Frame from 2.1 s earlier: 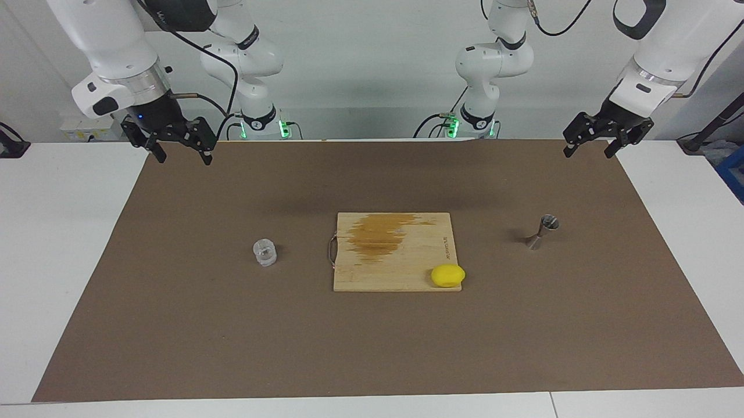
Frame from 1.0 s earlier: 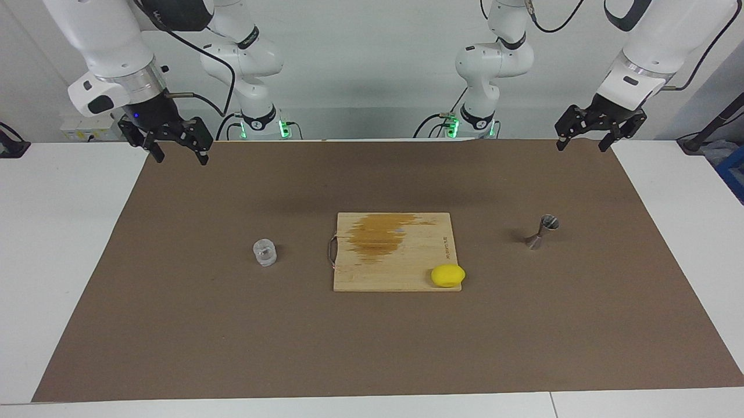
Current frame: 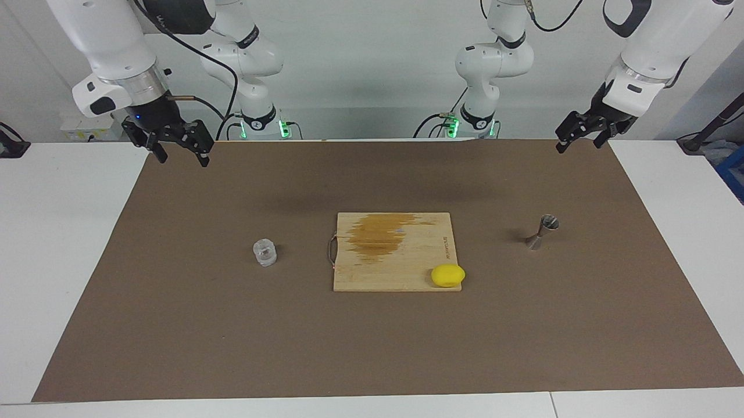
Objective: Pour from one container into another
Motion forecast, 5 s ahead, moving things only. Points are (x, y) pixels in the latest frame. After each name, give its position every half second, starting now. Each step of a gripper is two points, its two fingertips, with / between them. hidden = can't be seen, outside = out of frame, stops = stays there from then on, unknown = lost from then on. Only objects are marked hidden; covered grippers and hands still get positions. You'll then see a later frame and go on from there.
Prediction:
robot's left gripper: (562, 150)/(596, 145) (579, 171)/(608, 164) (590, 197)/(610, 183) (596, 220)/(596, 198) (596, 231)/(579, 206) (577, 235)/(557, 209) (568, 234)/(548, 208) (561, 237)/(541, 211) (559, 238)/(539, 213) stops
robot's right gripper: (165, 160)/(204, 163) (165, 160)/(206, 163) (167, 159)/(206, 164) (169, 157)/(207, 163) (168, 156)/(205, 163) (168, 155)/(205, 162) (168, 156)/(206, 162) (166, 159)/(198, 170) (187, 165)/(200, 184) (191, 189)/(193, 213) (201, 220)/(198, 244)

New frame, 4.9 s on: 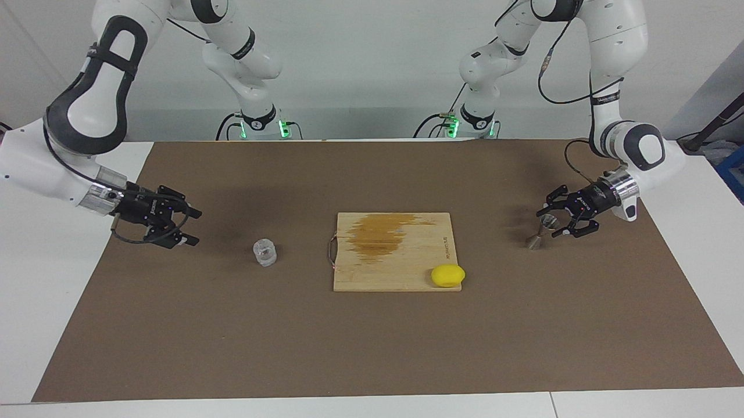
metal jigger: (542, 232) (541, 232) (541, 231) (542, 230) (547, 229) (547, 229) (545, 230) (544, 229) (547, 230) (536, 227) (506, 221)
robot's left gripper: (554, 236)/(539, 217) (550, 235)/(536, 217) (547, 234)/(535, 219) (546, 234)/(536, 220) (545, 233)/(538, 224) (544, 232)/(539, 226) (542, 232)/(537, 226) (538, 231)/(535, 227) (541, 231)/(538, 227) (531, 231)/(529, 227) (501, 218)/(498, 213)
robot's right gripper: (200, 216)/(198, 241) (215, 245)/(210, 272) (244, 244)/(243, 271) (253, 244)/(253, 269) (260, 243)/(260, 268) (267, 243)/(266, 267) stops

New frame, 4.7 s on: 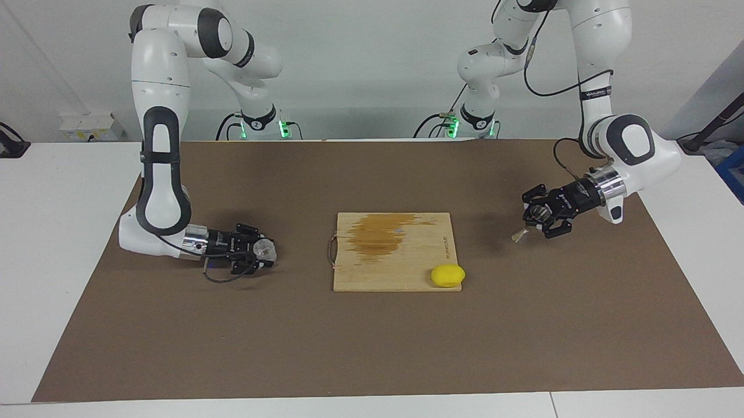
small clear glass cup: (265, 252) (265, 252) (265, 251) (265, 250) (265, 250) (265, 249) (267, 245) (274, 239) (276, 229) (277, 224) (294, 224)
metal jigger: (529, 224) (486, 219) (436, 223) (405, 228) (379, 234) (372, 236) stops
robot's left gripper: (522, 226)/(519, 222) (480, 220)/(477, 215) (426, 225)/(423, 220) (386, 234)/(383, 230) (365, 246)/(362, 242) (359, 248)/(356, 244) (357, 249)/(354, 244) (358, 250)/(351, 240) (368, 256)/(350, 230) stops
robot's right gripper: (273, 244)/(273, 264) (271, 244)/(271, 264) (272, 246)/(272, 263) (272, 247)/(272, 262) (272, 247)/(272, 262) (271, 247)/(271, 262) (273, 244)/(273, 259) (280, 238)/(280, 253) (280, 228)/(280, 243) (279, 224)/(280, 238) (296, 222)/(298, 237)

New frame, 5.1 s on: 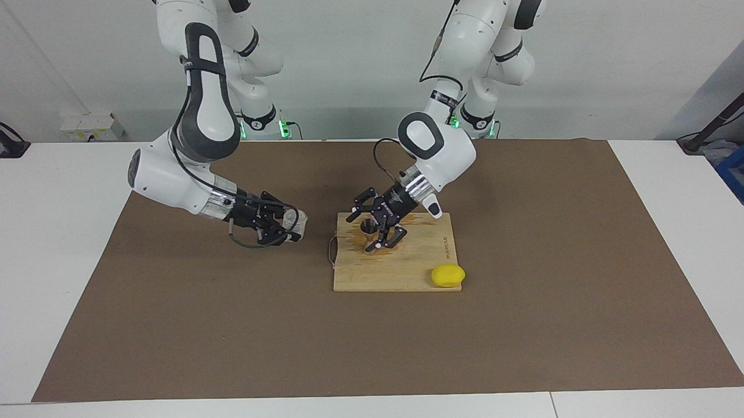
small clear glass cup: (296, 224) (320, 226) (343, 226) (355, 226) (354, 227) (351, 228) (349, 229) (348, 230) (348, 230) (350, 229) (354, 228)
robot's left gripper: (367, 251)/(348, 224) (394, 243)/(374, 213) (471, 247)/(452, 216) (531, 247)/(514, 220) (562, 250)/(553, 225) (556, 241)/(575, 229) (569, 203)/(605, 203) (569, 153)/(609, 156) (559, 147)/(599, 151) stops
robot's right gripper: (298, 223)/(300, 238) (319, 225)/(319, 242) (344, 229)/(343, 245) (348, 228)/(351, 243) (345, 229)/(350, 243) (347, 228)/(354, 241) (345, 229)/(353, 241) (347, 228)/(356, 240) (343, 229)/(353, 241) (346, 228)/(356, 240) (349, 227)/(358, 238)

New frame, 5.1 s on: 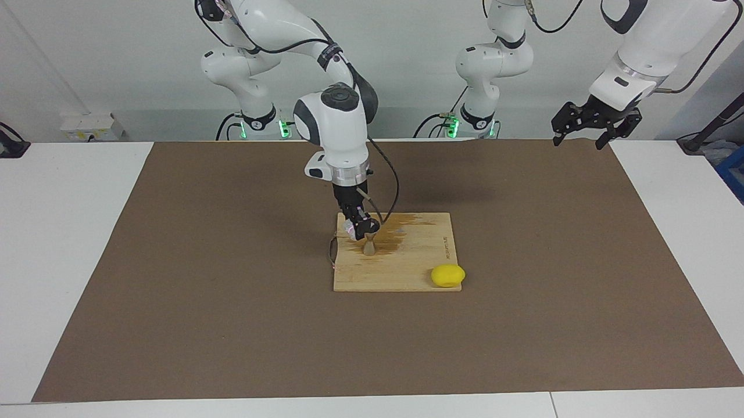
small clear glass cup: (355, 228) (355, 228) (360, 224) (341, 232) (306, 240) (271, 242) (252, 245) (246, 249) stops
robot's right gripper: (351, 226)/(359, 238) (351, 226)/(358, 239) (351, 227)/(356, 241) (337, 235)/(339, 250) (304, 241)/(306, 256) (273, 240)/(274, 254) (255, 245)/(255, 259) (254, 245)/(252, 260) (241, 241)/(236, 268) (210, 235)/(208, 261) (193, 226)/(214, 237)

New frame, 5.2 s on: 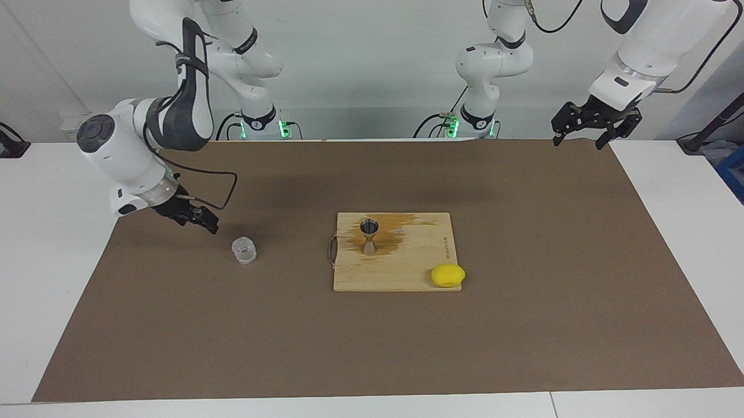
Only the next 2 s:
robot's right gripper: (186, 223)/(215, 231) (198, 203)/(234, 206) (167, 169)/(210, 173) (153, 144)/(197, 150) (165, 149)/(206, 154)

